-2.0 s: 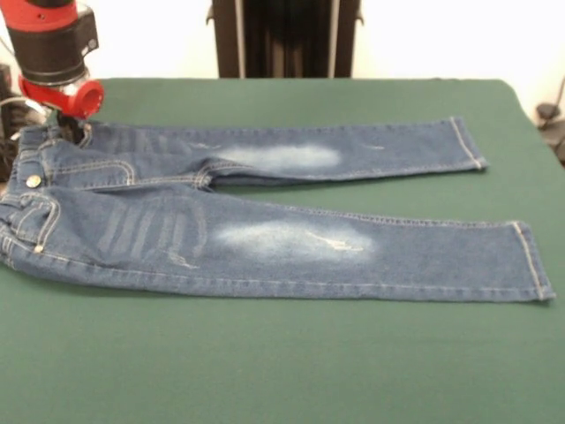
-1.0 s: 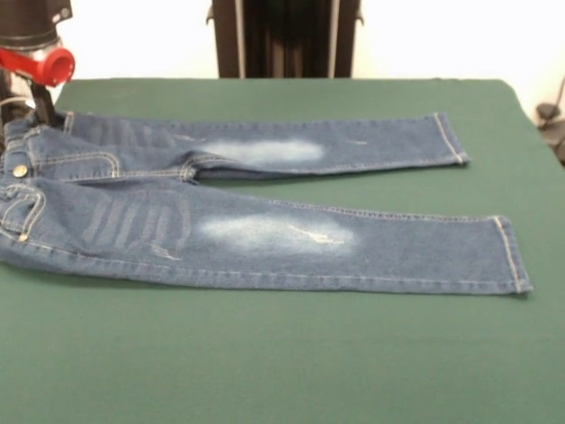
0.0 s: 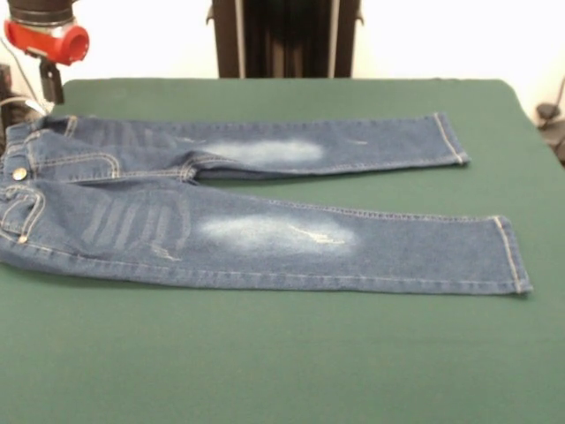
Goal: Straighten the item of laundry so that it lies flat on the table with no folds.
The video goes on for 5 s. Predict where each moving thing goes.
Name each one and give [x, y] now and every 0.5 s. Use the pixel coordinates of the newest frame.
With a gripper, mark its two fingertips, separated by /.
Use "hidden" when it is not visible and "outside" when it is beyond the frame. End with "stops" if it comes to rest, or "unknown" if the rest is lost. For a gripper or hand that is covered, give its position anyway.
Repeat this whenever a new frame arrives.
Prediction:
gripper: [56, 103]/[56, 103] [88, 106]/[88, 106] [117, 106]/[117, 106] [151, 97]/[151, 97] [188, 109]/[188, 109] [205, 114]/[205, 114] [205, 114]/[205, 114] [212, 110]/[212, 110] [216, 82]/[216, 82] [220, 77]/[220, 77] [254, 88]/[254, 88]

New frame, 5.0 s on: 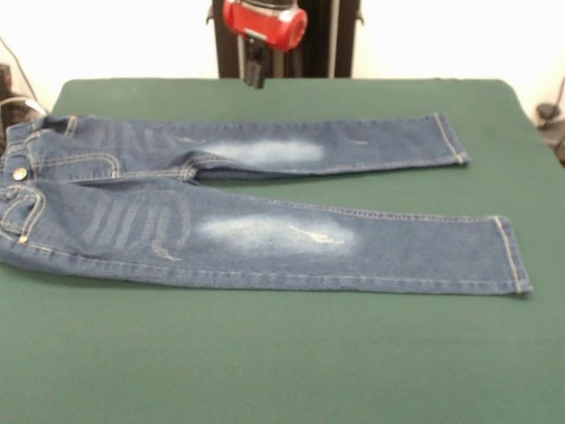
gripper: [254, 88]/[254, 88] [262, 105]/[262, 105] [253, 119]/[253, 119] [253, 136]/[253, 136] [256, 146]/[256, 146] stops

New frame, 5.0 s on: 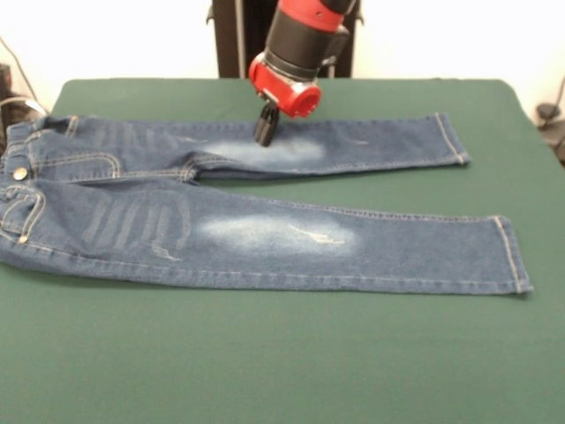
gripper: [258, 144]/[258, 144] [298, 108]/[298, 108] [324, 78]/[324, 78] [312, 96]/[312, 96] [309, 123]/[309, 123] [310, 124]/[310, 124] [310, 124]/[310, 124] [315, 125]/[315, 125] [321, 117]/[321, 117] [325, 88]/[325, 88] [345, 82]/[345, 82]

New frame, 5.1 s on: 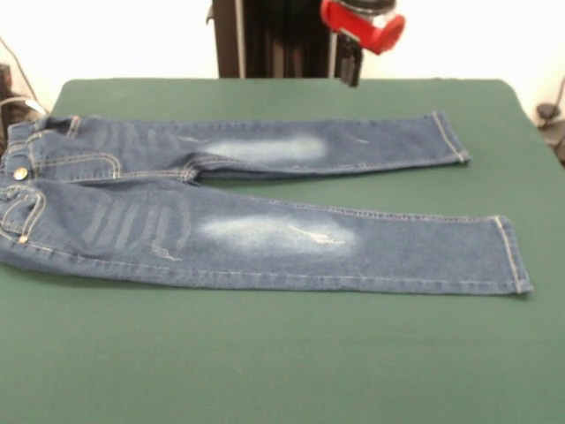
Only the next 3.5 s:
gripper: [342, 92]/[342, 92] [333, 122]/[333, 122] [309, 154]/[309, 154] [306, 160]/[306, 160] [308, 160]/[308, 160] [327, 156]/[327, 156] [341, 149]/[341, 149] [355, 138]/[355, 138]

